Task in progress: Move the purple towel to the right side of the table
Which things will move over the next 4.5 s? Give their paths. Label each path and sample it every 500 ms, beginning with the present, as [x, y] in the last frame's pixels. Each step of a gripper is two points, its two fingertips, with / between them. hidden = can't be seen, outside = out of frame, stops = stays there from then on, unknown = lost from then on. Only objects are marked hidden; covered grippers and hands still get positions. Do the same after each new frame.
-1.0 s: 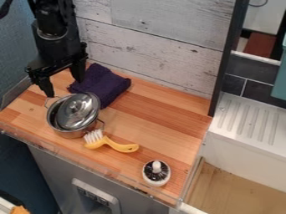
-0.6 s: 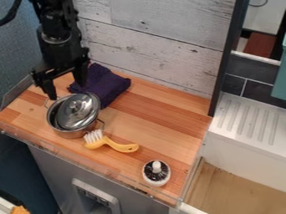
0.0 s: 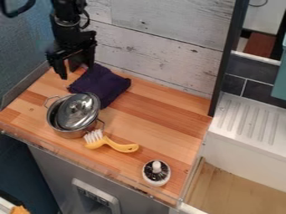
purple towel: [99, 85] [99, 85] [99, 85] [99, 85] [114, 91] [132, 98] [152, 112] [161, 121] [163, 125] [165, 129]
black robot gripper: [64, 79]/[91, 67] [78, 80]/[100, 71] [83, 85]/[104, 76] [85, 90]/[106, 80] [98, 96]/[120, 86] [118, 104]/[140, 93] [137, 116]/[162, 106] [143, 119]/[170, 110] [141, 114]/[170, 104] [139, 108]/[170, 98]

